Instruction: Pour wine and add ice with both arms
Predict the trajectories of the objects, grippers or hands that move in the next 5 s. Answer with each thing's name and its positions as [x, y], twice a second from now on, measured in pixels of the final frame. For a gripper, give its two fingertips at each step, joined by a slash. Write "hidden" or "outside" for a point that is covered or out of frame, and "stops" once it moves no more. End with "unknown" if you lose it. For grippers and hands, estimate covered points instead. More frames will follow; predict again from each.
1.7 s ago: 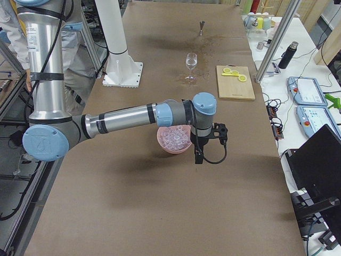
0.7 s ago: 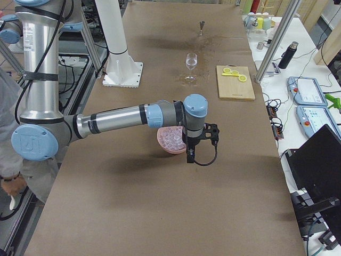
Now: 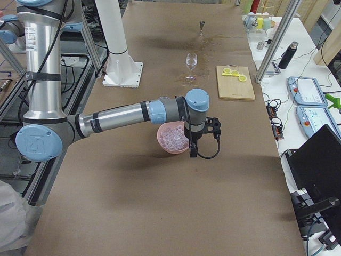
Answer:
robot's left gripper: outside outside outside [202, 3]/[199, 7] [201, 7]/[197, 11] [201, 14]/[197, 19] [200, 18]/[197, 23] [202, 20]/[199, 25] [201, 22]/[199, 27] [201, 24]/[199, 29] [202, 26]/[200, 30]
robot's right gripper: [191, 140]/[192, 156] [193, 134]/[195, 150] [192, 134]/[195, 149] [191, 134]/[194, 150] [196, 137]/[200, 152] [197, 136]/[201, 151] stops

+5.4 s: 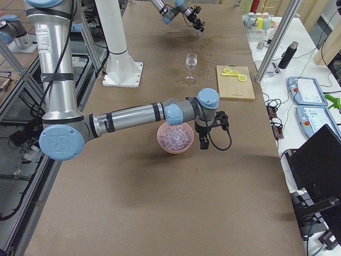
steel jigger: [201, 29] [202, 28] [202, 28] [204, 26] [206, 23] [209, 21] [211, 21] [213, 22] [208, 32] [204, 40] [200, 42]
robot's left gripper: [201, 28]/[200, 31] [200, 31]/[199, 32] [201, 30]/[201, 31] [203, 28]/[202, 29] [206, 24]/[205, 25] [207, 23]/[206, 24] [209, 22]/[207, 22] [213, 23]/[211, 24] [210, 34]/[207, 35] [206, 41]/[204, 43] [203, 43]/[201, 46]

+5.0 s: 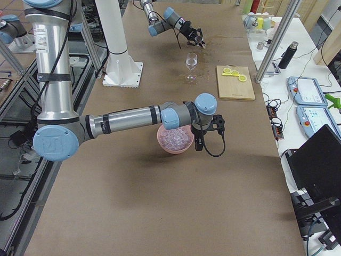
steel jigger: [200, 42] [199, 44] [198, 45] [199, 44] [199, 43] [199, 41] [199, 39] [205, 34] [215, 27] [219, 24] [221, 23]
robot's left gripper: [203, 43]/[201, 46] [200, 45]/[198, 48] [202, 44]/[200, 47] [202, 43]/[200, 46] [201, 43]/[200, 46] [200, 43]/[199, 45] [200, 42]/[199, 44] [208, 29]/[207, 32] [217, 24]/[216, 27] [223, 21]/[223, 23] [220, 23]/[220, 24]
robot's right gripper: [195, 132]/[197, 148] [195, 132]/[197, 148] [195, 132]/[197, 148] [195, 132]/[198, 148] [195, 132]/[197, 148] [195, 132]/[197, 148] [195, 131]/[197, 147] [196, 131]/[198, 147] [198, 130]/[201, 147] [204, 128]/[207, 144] [207, 124]/[212, 140]

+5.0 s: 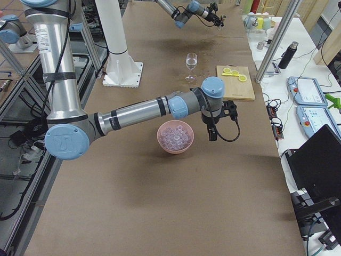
steel jigger: [221, 22] [218, 24] [214, 26] [212, 27] stops
robot's left gripper: [221, 23]/[221, 24] [215, 22]/[215, 24] [212, 26]/[213, 27] [211, 27]/[212, 29] [207, 25]/[208, 30] [198, 20]/[198, 24] [192, 12]/[192, 16] [191, 11]/[191, 13] [193, 10]/[194, 11] [193, 13]/[194, 13] [192, 10]/[193, 11]
robot's right gripper: [207, 124]/[211, 140] [209, 122]/[213, 137] [208, 121]/[213, 136] [208, 121]/[213, 135] [208, 120]/[213, 135] [207, 115]/[211, 129] [192, 114]/[196, 127] [175, 118]/[178, 131] [174, 122]/[173, 135] [176, 124]/[174, 137] [178, 129]/[176, 142]

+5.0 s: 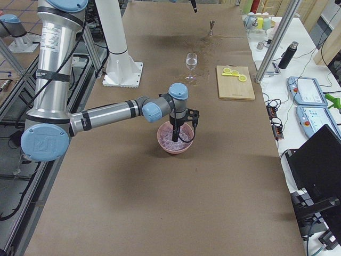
clear ice cube: [177, 138] [177, 138] [177, 138] [177, 138] [182, 114] [188, 89] [193, 64] stops
robot's right gripper: [178, 129]/[176, 142] [180, 131]/[176, 143] [180, 134]/[178, 143] [179, 137]/[178, 140] [179, 128]/[179, 131] [190, 102]/[189, 105] [195, 65]/[194, 68] [198, 49]/[197, 52] [198, 49]/[197, 52] [199, 48]/[194, 57] [206, 67]/[203, 78]

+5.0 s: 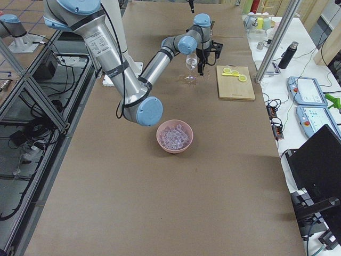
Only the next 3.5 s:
robot's left gripper: [190, 10]/[190, 12] [193, 3]/[192, 7] outside/[195, 0] outside outside stops
robot's right gripper: [205, 66]/[202, 76] [214, 87]/[214, 99] [214, 113]/[217, 126] [213, 145]/[220, 160] [205, 162]/[212, 180] [201, 165]/[208, 183] [202, 163]/[210, 181] [203, 163]/[211, 181]

